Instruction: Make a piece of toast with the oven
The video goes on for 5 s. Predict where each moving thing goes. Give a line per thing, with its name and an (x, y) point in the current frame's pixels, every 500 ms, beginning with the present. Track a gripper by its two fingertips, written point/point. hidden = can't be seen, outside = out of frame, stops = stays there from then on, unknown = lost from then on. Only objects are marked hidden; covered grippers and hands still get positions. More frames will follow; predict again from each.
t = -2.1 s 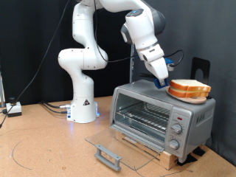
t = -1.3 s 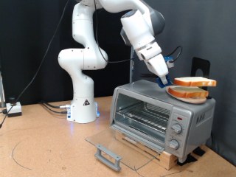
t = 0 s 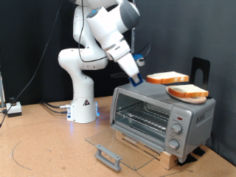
slice of bread: (167, 78) (145, 78) (124, 79) (103, 80) (98, 82) (108, 94) (118, 105) (131, 111) (141, 112) (143, 113) (143, 113)
black spatula with blue grip block: (137, 79) (116, 80) (94, 79) (73, 78) (67, 82) (80, 93) (92, 104) (105, 110) (117, 109) (118, 108) (111, 106)
gripper: (136, 82)/(134, 80) (115, 83)/(113, 80) (93, 83)/(92, 80) (72, 83)/(72, 80) (67, 86)/(67, 83) (70, 105)/(69, 101) (87, 113)/(84, 109) (106, 114)/(103, 110) (120, 111)/(115, 108) (120, 112)/(115, 109) (112, 109)/(107, 106)

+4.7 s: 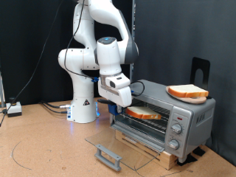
slice of bread: (143, 113) (143, 112) (144, 112) (150, 111) (149, 112) stops
black spatula with blue grip block: (118, 108) (106, 104) (104, 104) (111, 102) (108, 104) (97, 103) (99, 95) (101, 85) (108, 78) (122, 78) (135, 78)
gripper: (118, 112)/(113, 109) (107, 108)/(102, 105) (103, 108)/(98, 105) (111, 106)/(107, 104) (109, 107)/(105, 104) (93, 109)/(91, 105) (92, 106)/(90, 102) (102, 86)/(99, 84) (107, 81)/(103, 79) (123, 80)/(118, 78) (137, 80)/(132, 78)

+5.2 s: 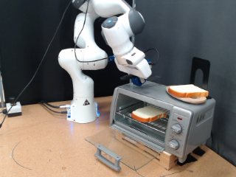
black spatula with blue grip block: (140, 79) (144, 83) stops
gripper: (141, 82)/(136, 80) (146, 85)/(140, 83) (149, 82)/(139, 80) (147, 69)/(135, 68) (140, 71)/(130, 70) (122, 79)/(113, 76) (105, 85)/(97, 81) (100, 88)/(93, 82) (96, 87)/(96, 73) (95, 89)/(100, 72) (78, 101)/(86, 83)

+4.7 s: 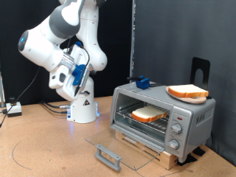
glass oven door with grey handle: (123, 147) (123, 147) (123, 147) (123, 147) (123, 147) (123, 147) (123, 144) (124, 139) (128, 126) (134, 120) (139, 117)
gripper: (88, 93)/(94, 75) (73, 106)/(81, 88) (69, 113)/(77, 94) (71, 129)/(80, 110) (72, 135)/(82, 117) (81, 146)/(90, 129) (90, 142)/(97, 124) (95, 131)/(100, 113) (102, 115)/(103, 96) (111, 105)/(111, 86) (118, 99)/(119, 80)

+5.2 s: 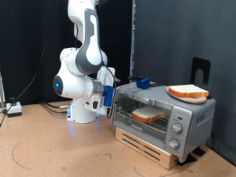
gripper: (116, 101)/(119, 83) (105, 112)/(111, 94) (104, 115)/(110, 96) (125, 110)/(127, 90) (130, 110)/(132, 90) (129, 116)/(130, 95) (131, 126)/(133, 104) (138, 142)/(141, 119) (143, 150)/(146, 127) (153, 152)/(155, 130) (154, 157)/(157, 135)

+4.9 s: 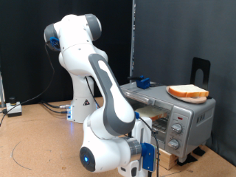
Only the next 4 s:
gripper: (154, 156)/(156, 134) (160, 158)/(162, 137) (167, 159)/(168, 138) (172, 157)/(173, 135) (173, 150)/(173, 143) (173, 147)/(173, 145) (173, 146)/(172, 144) (173, 146)/(172, 144) (171, 152)/(168, 140)

